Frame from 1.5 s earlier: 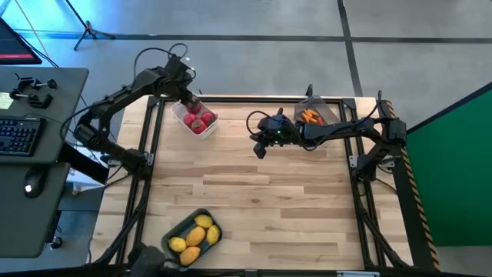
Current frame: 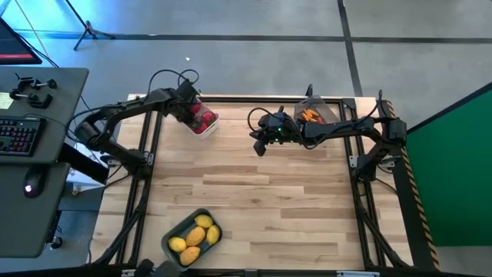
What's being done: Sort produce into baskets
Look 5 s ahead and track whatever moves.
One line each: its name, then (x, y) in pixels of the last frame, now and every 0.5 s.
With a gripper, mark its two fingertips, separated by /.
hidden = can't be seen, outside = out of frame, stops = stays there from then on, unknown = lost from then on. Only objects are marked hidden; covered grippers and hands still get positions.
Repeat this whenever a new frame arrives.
robot's left gripper: (191, 121)/(191, 121) (197, 123)/(197, 123) (199, 125)/(199, 125) (199, 125)/(199, 125) (212, 116)/(212, 116) (222, 121)/(222, 121) (218, 126)/(218, 126) (209, 134)/(209, 134) (207, 133)/(207, 133) (201, 130)/(201, 130) (190, 131)/(190, 131)
robot's right gripper: (250, 135)/(250, 135) (250, 135)/(250, 135) (250, 135)/(250, 135) (250, 135)/(250, 135) (250, 128)/(250, 128) (266, 120)/(266, 120) (293, 120)/(293, 120) (307, 124)/(307, 124) (311, 132)/(311, 132) (316, 132)/(316, 132) (314, 136)/(314, 136)

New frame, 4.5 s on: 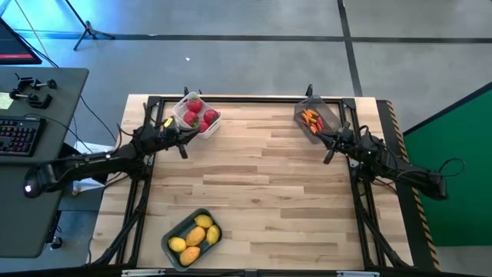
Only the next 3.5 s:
robot's left gripper: (201, 130)/(201, 130) (190, 131)/(190, 131) stops

